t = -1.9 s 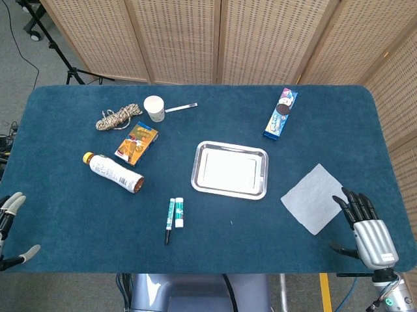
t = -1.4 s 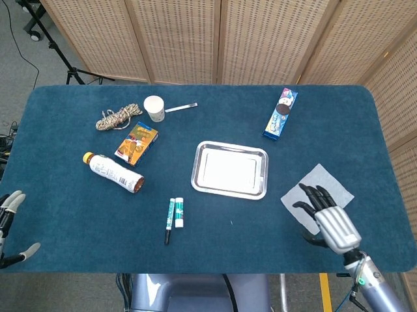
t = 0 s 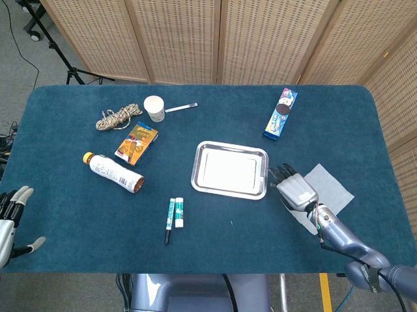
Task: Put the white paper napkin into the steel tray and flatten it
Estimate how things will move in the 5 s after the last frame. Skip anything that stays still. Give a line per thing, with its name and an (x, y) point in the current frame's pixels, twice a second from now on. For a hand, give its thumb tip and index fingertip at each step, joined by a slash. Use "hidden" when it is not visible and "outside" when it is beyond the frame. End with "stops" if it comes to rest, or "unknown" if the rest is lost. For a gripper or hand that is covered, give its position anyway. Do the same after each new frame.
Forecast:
white paper napkin: (317, 198) (317, 198) (317, 198) (319, 199) (308, 196) (272, 183) (246, 174) (239, 171) stops
left robot hand: (45, 238)/(33, 189) (45, 238)/(33, 189) (45, 238)/(33, 189) (45, 238)/(33, 189) (45, 238)/(33, 189) (43, 238)/(31, 189) (40, 236)/(27, 186) (39, 232)/(25, 183) (38, 230)/(24, 181) stops
right robot hand: (274, 188)/(271, 184) (275, 189)/(272, 185) (279, 191)/(277, 186) (283, 193)/(281, 189) (276, 189)/(273, 183) (243, 172)/(241, 165) (219, 159)/(216, 150) (213, 153)/(212, 144) (216, 149)/(217, 140) (215, 150)/(218, 137) (208, 155)/(215, 126)

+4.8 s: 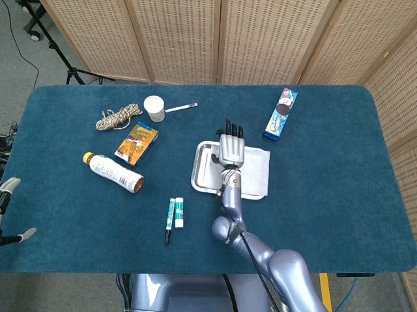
white paper napkin: (239, 170) (238, 171) (238, 171) (238, 171) (238, 171) (238, 171) (238, 171) (238, 170) (235, 169) (230, 167) (229, 169)
left robot hand: (36, 229)/(20, 179) (38, 231)/(25, 181) (43, 234)/(31, 185) (48, 237)/(38, 188) (49, 238)/(40, 188) (49, 237)/(41, 188) (49, 237)/(41, 188) stops
right robot hand: (212, 155)/(217, 133) (203, 155)/(212, 117) (218, 162)/(220, 119) (240, 174)/(232, 150) (251, 183)/(240, 173) (261, 188)/(252, 179) (258, 191)/(250, 182) (254, 193)/(247, 184) (249, 193)/(242, 184) (243, 196)/(237, 182) (242, 196)/(236, 185)

